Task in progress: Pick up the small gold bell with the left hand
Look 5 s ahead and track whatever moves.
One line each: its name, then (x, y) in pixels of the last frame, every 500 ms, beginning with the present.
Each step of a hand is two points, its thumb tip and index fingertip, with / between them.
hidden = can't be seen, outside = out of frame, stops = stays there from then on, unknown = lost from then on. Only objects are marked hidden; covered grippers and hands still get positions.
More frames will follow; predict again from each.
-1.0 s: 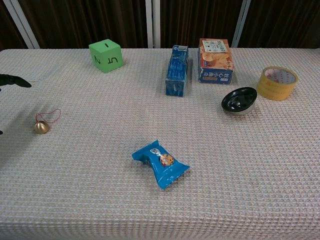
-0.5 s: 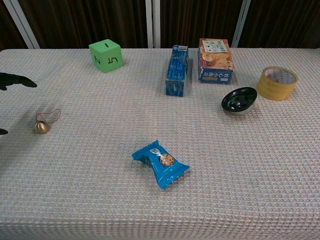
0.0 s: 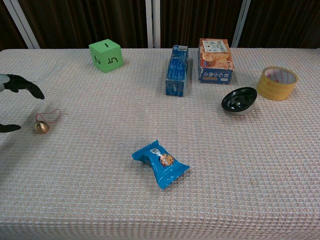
small gold bell with red string: (42, 127) (42, 127) (42, 127) (42, 127) (42, 127) (42, 127) (42, 127) (41, 124) (38, 113) (28, 113) (25, 118)
robot hand: (21, 127)/(43, 98) (29, 127)/(43, 111) (33, 125)/(42, 117) (35, 125)/(40, 120) (35, 125)/(37, 122) (36, 125)/(37, 121) (37, 124)/(38, 121) (36, 121)/(35, 118) (32, 110)/(30, 107) (22, 110)/(20, 107) (19, 113)/(17, 111)

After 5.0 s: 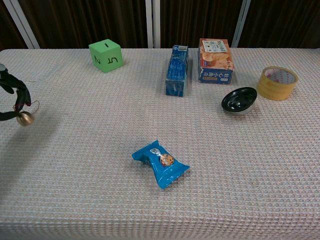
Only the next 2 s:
small gold bell with red string: (25, 118) (13, 95) (35, 130) (40, 129) (40, 131)
robot hand: (19, 113)/(17, 111) (8, 92)/(6, 89) (30, 126)/(27, 124) (35, 126)/(33, 123) (34, 123)/(43, 118)

